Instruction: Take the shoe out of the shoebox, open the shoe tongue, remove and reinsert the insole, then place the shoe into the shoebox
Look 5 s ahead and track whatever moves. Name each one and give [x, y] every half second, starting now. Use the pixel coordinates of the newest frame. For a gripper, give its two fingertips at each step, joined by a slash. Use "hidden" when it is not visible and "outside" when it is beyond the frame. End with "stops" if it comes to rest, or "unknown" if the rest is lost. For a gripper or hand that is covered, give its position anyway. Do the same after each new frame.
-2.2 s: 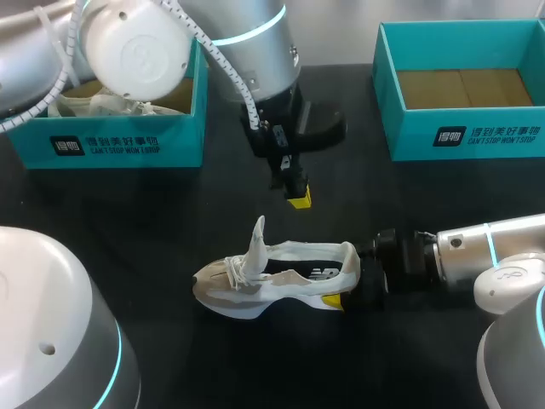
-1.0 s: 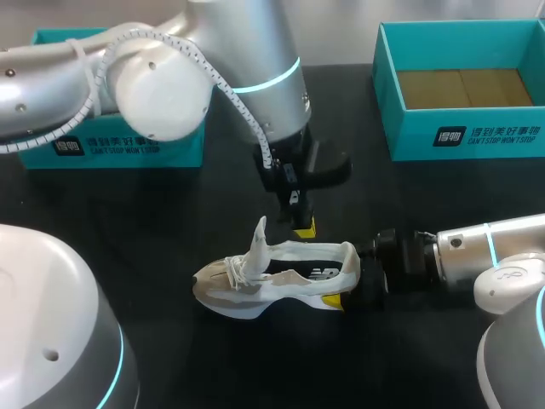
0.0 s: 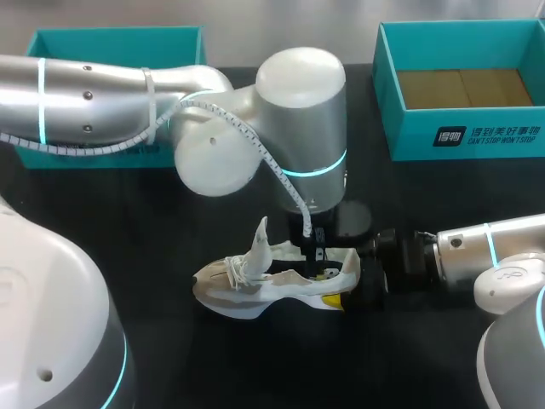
black and blue insole: [281, 275] [281, 275] [281, 277] [281, 278] [281, 277] [282, 275] [282, 272] [282, 268] [282, 265] [283, 262] [289, 262]
robot's left gripper: [316, 270]/[315, 271] [305, 280]/[305, 281] [301, 284]/[301, 287] [302, 269]/[301, 292] [302, 266]/[301, 286] [303, 266]/[303, 275] [305, 262]/[305, 264] [298, 257]/[298, 258] [289, 252]/[289, 253] [289, 245]/[289, 247] [307, 247]/[307, 248]

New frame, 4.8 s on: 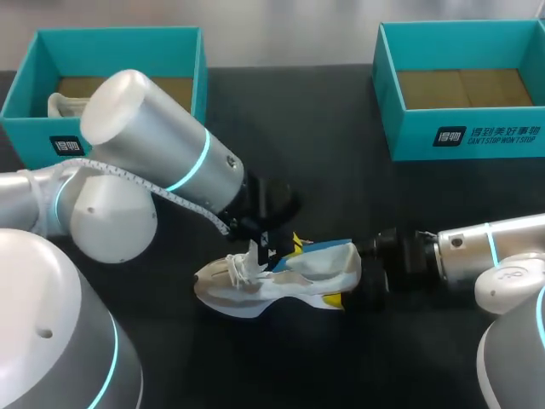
black and blue insole: [284, 262] [295, 262] [298, 262] [301, 262] [301, 262] [302, 262] [303, 262] [303, 262] [303, 262] [303, 262] [307, 257]
robot's left gripper: [297, 246]/[297, 248] [321, 248]/[321, 249] [322, 238]/[325, 263] [311, 242]/[314, 265] [315, 242]/[321, 267] [318, 245]/[324, 267] [324, 246]/[330, 264] [328, 245]/[333, 258] [328, 241]/[334, 255] [321, 240]/[328, 258] [331, 247]/[332, 249]

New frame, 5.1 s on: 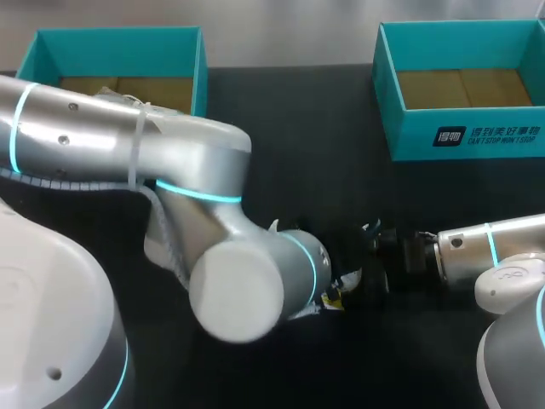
black and blue insole: [308, 256] [328, 241] [354, 219] [377, 192] [375, 182] [372, 142] [364, 91] [329, 85] [285, 82] [271, 93] [265, 102]
robot's left gripper: [334, 245]/[335, 247] [355, 219]/[356, 222] [382, 198]/[383, 200] [407, 175]/[408, 177] [400, 159]/[401, 161] [408, 128]/[410, 130] [376, 53]/[377, 54] [340, 39]/[341, 39] [291, 33]/[291, 34] [280, 47]/[280, 48] [273, 64]/[273, 66]

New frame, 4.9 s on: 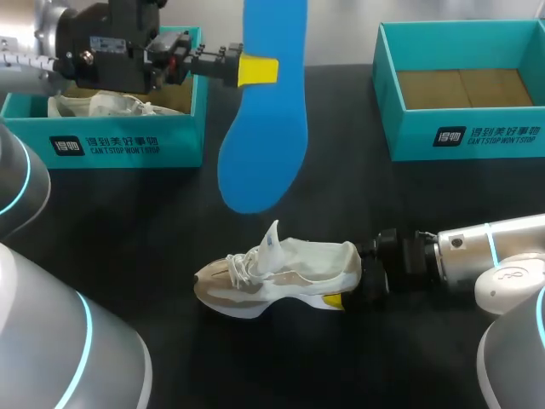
robot's right gripper: [320, 294]/[321, 258] [321, 296]/[322, 258] [333, 294]/[336, 260] [349, 291]/[352, 256] [346, 281]/[353, 246] [336, 274]/[345, 237] [330, 270]/[338, 232] [326, 267]/[334, 228] [317, 252]/[322, 215] [314, 259]/[317, 223] [308, 261]/[312, 227]

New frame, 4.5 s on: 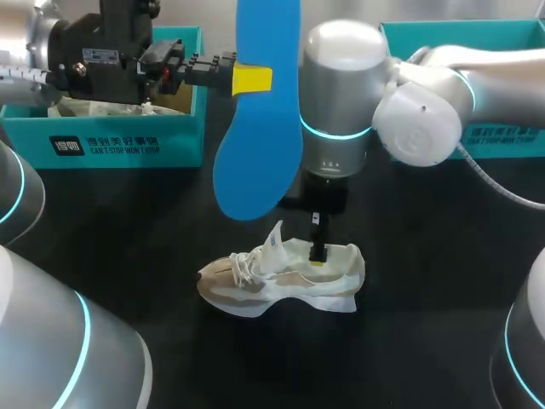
white sneaker: [281, 278] [281, 276] [282, 274] [283, 263] [284, 254] [284, 251] [284, 251] [286, 254] [290, 257] [294, 258] [296, 258]
robot's right gripper: [314, 259]/[317, 223] [308, 261]/[312, 227] [307, 250]/[308, 241] [307, 247]/[308, 245] [305, 238]/[307, 236] [310, 239]/[312, 238] [306, 247]/[308, 246] [305, 254]/[307, 254] [308, 261]/[310, 261] [312, 266]/[314, 266] [294, 261]/[323, 260]

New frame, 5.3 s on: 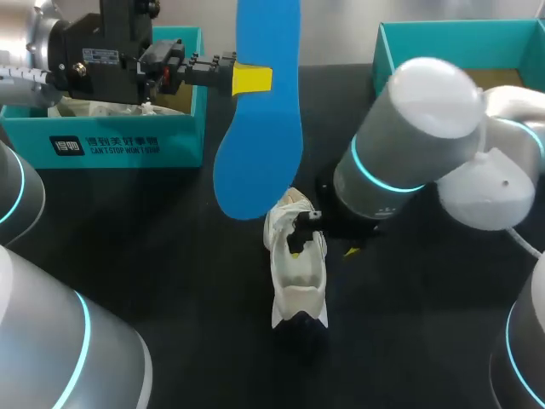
black and blue insole: [261, 108] [261, 108] [261, 108] [261, 106] [260, 91] [255, 83] [254, 90] [255, 107] [257, 124] [260, 139] [263, 147]
robot's left gripper: [270, 70]/[269, 71] [270, 70]/[269, 71] [270, 70]/[269, 71] [269, 69]/[269, 70] [267, 65]/[267, 68] [255, 71]/[255, 75] [252, 73]/[252, 76] [255, 109]/[255, 111] [258, 127]/[258, 129] [262, 151]/[262, 153] [264, 150]/[264, 152]
robot's right gripper: [291, 250]/[337, 246] [312, 245]/[358, 242] [313, 209]/[357, 215] [340, 198]/[376, 208] [353, 167]/[375, 186] [355, 146]/[371, 169] [364, 116]/[372, 145] [361, 103]/[360, 136] [361, 96]/[359, 132] [352, 94]/[350, 133] [351, 94]/[349, 134]

